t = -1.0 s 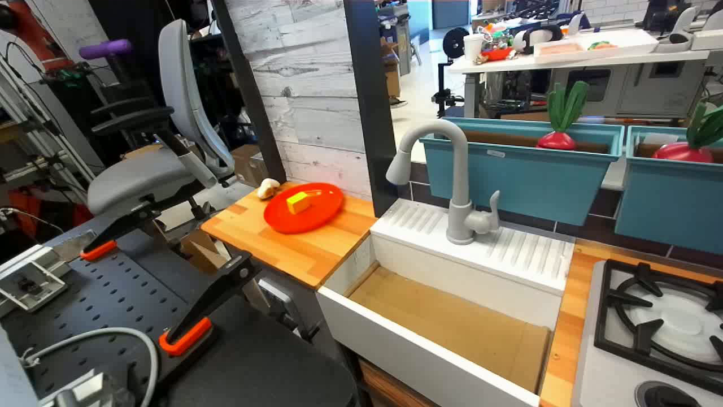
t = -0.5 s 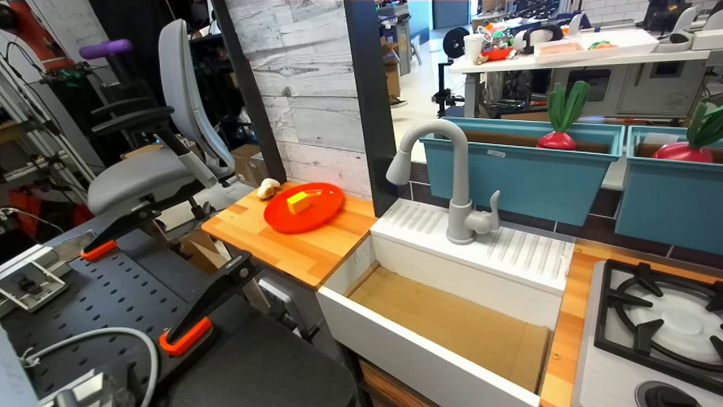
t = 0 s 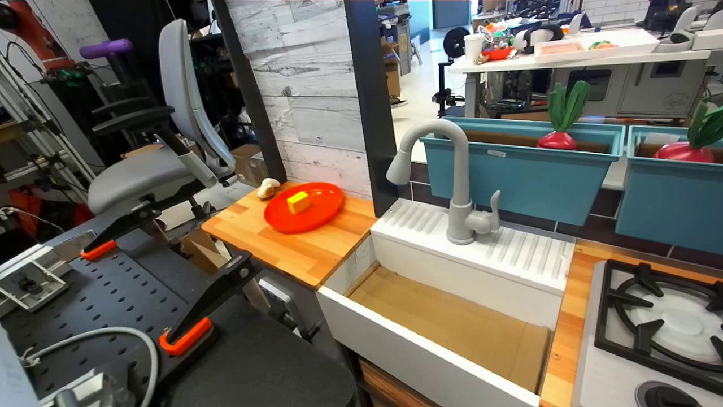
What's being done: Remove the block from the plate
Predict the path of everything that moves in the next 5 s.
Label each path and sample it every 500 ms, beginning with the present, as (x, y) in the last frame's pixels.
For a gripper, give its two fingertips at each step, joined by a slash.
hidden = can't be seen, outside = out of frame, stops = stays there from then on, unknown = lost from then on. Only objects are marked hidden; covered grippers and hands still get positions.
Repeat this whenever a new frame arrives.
yellow block: (298, 202) (298, 202) (298, 202) (298, 202) (298, 202) (298, 202) (299, 203) (297, 204) (292, 204) (294, 211) (310, 221)
gripper: outside (183, 33)/(166, 38) (250, 125)/(233, 118) (282, 176)/(266, 169) (290, 186)/(274, 179) (297, 187)/(280, 180) (301, 209)/(286, 201) (304, 211)/(298, 207) (299, 211)/(293, 208) (289, 227)/(284, 221) (311, 236)/(305, 227)

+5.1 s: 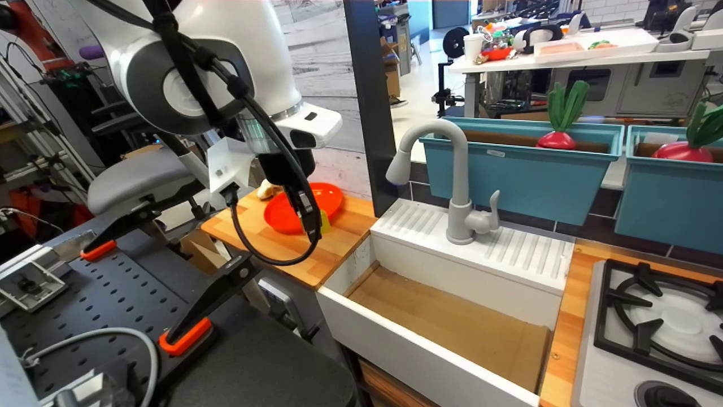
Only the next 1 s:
yellow block: (316, 224) (324, 231) (331, 233)
gripper: (315, 239)/(310, 230) (323, 244)/(318, 235) (334, 244)/(325, 230)

